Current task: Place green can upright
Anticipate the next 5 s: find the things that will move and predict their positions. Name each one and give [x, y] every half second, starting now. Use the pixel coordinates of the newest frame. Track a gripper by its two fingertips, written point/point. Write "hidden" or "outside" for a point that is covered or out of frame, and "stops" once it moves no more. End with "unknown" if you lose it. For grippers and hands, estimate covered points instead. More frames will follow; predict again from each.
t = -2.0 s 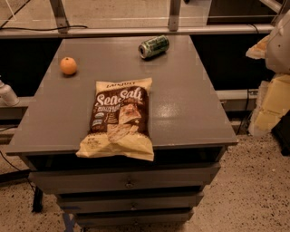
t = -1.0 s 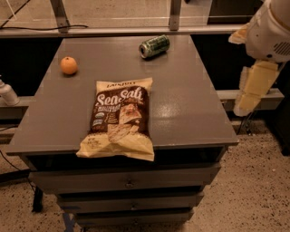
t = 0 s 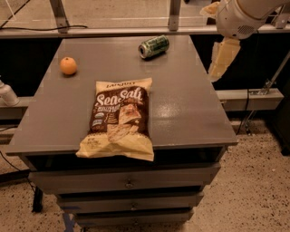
robot gripper with yellow fingers: [212, 80]/[200, 12] [199, 68]/[189, 6] [183, 61]/[173, 8] [169, 62]/[164, 8] [163, 61]/[160, 8] [160, 65]/[155, 14] [157, 69]/[150, 21] [163, 66]/[151, 19] [170, 60]/[152, 17] [170, 58]/[147, 17] [172, 58]/[147, 19]

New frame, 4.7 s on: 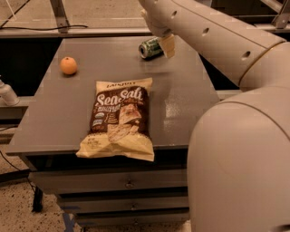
green can: [154, 47] [154, 47] [154, 47] [154, 47] [154, 47] [154, 47] [154, 47] [156, 48] [159, 50] [162, 51] [164, 53]
robot gripper with yellow fingers: [170, 57]/[145, 17] [172, 59]/[148, 19] [174, 60]/[151, 22] [175, 60]/[153, 24] [175, 58]/[153, 24] [172, 56]/[151, 25] [167, 56]/[151, 32] [163, 55]/[152, 41] [164, 55]/[155, 44] [167, 57]/[157, 46] [167, 60]/[160, 47]

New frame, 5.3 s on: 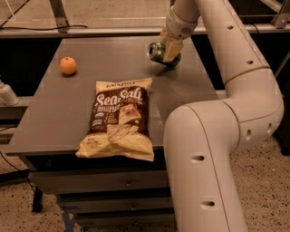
green can: [164, 54] [173, 49] [184, 42] [195, 36] [194, 37] [185, 43] [180, 52] [179, 58] [179, 61] stops
robot gripper with yellow fingers: [166, 61]/[161, 48] [173, 55]/[170, 42] [183, 48]/[182, 36] [193, 40]/[195, 29] [190, 41]/[194, 31] [181, 47]/[186, 37] [176, 56]/[181, 46] [176, 61]/[180, 51] [175, 64]/[180, 53] stops

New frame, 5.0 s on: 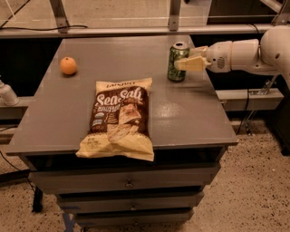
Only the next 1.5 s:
robot gripper with yellow fingers: [174, 65]/[180, 54] [175, 69]/[184, 52] [178, 75]/[194, 48] [195, 72]/[219, 42]

